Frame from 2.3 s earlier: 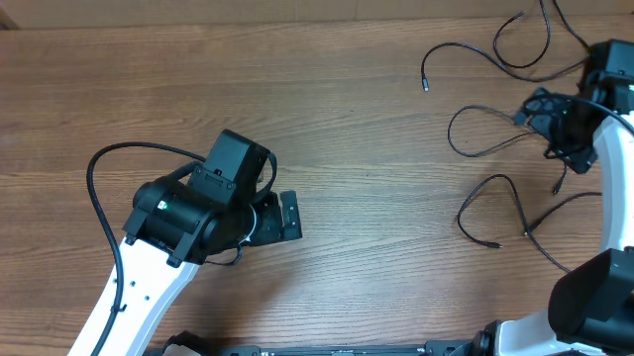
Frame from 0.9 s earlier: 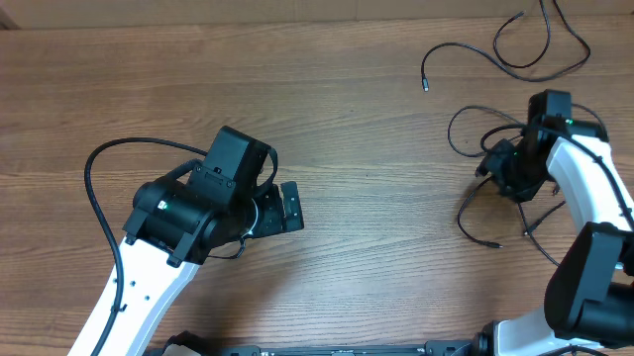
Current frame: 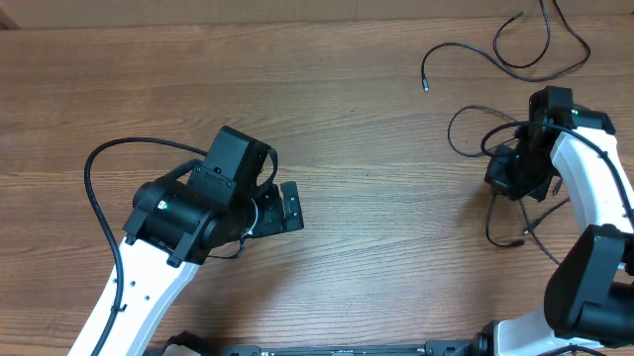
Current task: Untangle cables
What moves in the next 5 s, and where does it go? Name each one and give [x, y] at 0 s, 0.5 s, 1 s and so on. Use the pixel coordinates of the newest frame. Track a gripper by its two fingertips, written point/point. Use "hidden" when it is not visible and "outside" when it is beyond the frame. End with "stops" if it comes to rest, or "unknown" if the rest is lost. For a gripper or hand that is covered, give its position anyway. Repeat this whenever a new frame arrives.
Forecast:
robot's right gripper: [495, 193]/[495, 193] [487, 206]/[487, 206] [460, 202]/[494, 221] [475, 181]/[512, 203] [451, 195]/[494, 205] [449, 222]/[501, 226] [449, 220]/[501, 225] [448, 211]/[501, 215] stops

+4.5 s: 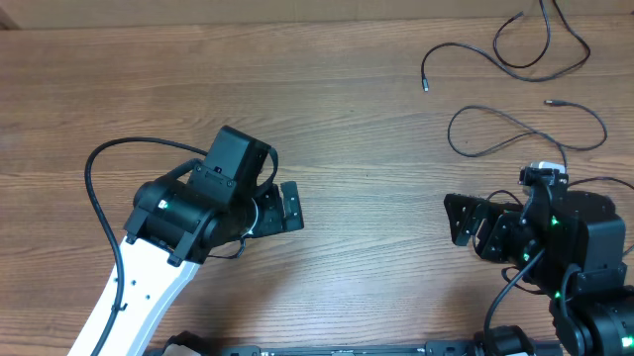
robot's right gripper: [448, 208]/[501, 212] [449, 208]/[501, 212] [448, 208]/[501, 212] [453, 215]/[507, 218] [449, 217]/[503, 208] [431, 217]/[481, 199] [434, 213]/[485, 195] [435, 211]/[486, 194] [449, 204]/[502, 196] stops

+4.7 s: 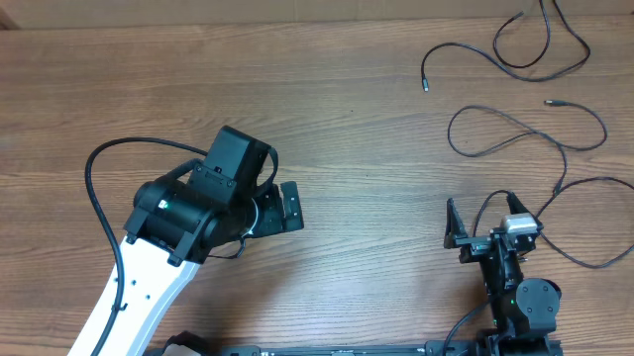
robot's left gripper: [243, 222]/[298, 209] [243, 222]/[298, 209] [243, 222]/[298, 209] [242, 224]/[297, 212] [240, 211]/[294, 200] [205, 250]/[250, 227] [208, 224]/[255, 221] [203, 223]/[250, 225] [178, 216]/[229, 215] [169, 209]/[219, 205] [153, 211]/[208, 206]

